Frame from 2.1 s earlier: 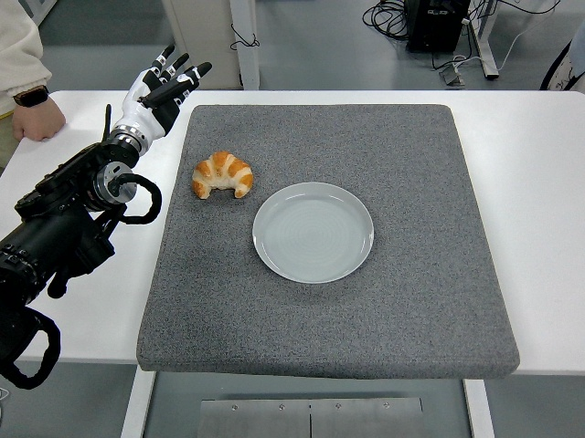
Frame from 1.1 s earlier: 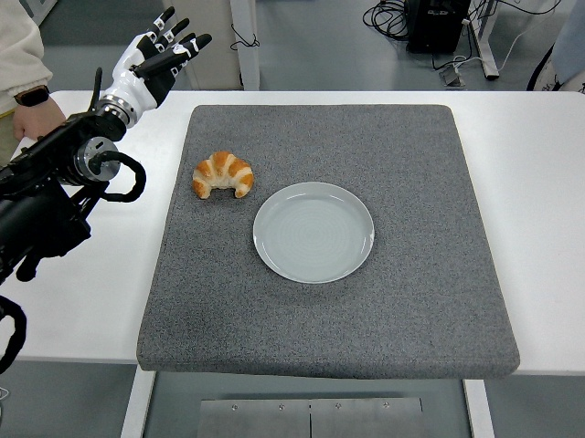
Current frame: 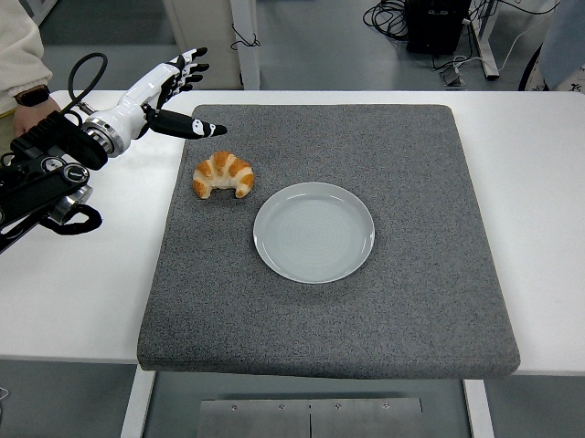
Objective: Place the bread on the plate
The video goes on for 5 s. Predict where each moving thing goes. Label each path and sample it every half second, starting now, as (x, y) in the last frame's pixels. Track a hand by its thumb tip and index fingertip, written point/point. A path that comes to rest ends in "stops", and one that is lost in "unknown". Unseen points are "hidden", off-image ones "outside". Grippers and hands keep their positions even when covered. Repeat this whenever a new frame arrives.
golden croissant: (222, 174) (222, 174) (222, 174) (223, 174) (224, 174) (224, 174) (221, 151) (210, 102) (209, 38) (243, 32) (310, 91)
black and white robot hand: (226, 130)/(207, 50) (225, 179)/(223, 100) (222, 194)/(225, 119) (235, 192)/(236, 120) (237, 191)/(237, 120) (237, 190)/(236, 129) (234, 166)/(241, 132) (223, 117)/(231, 85) (221, 57)/(235, 19) (253, 54)/(276, 14) (316, 114)/(346, 79)

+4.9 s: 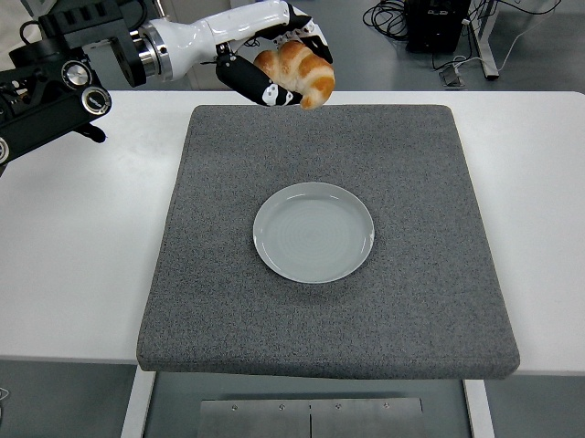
golden croissant: (295, 76) (353, 136) (342, 188) (341, 212) (328, 223) (320, 229) stops
black and white robot hand: (302, 99)/(331, 61) (356, 160)/(390, 131) (346, 209)/(375, 187) (345, 231)/(372, 208) (332, 241)/(359, 219) (325, 246)/(354, 220) (319, 242)/(362, 196) (318, 219)/(371, 141) (333, 152)/(365, 71) (344, 75)/(333, 22) (317, 24)/(278, 0)

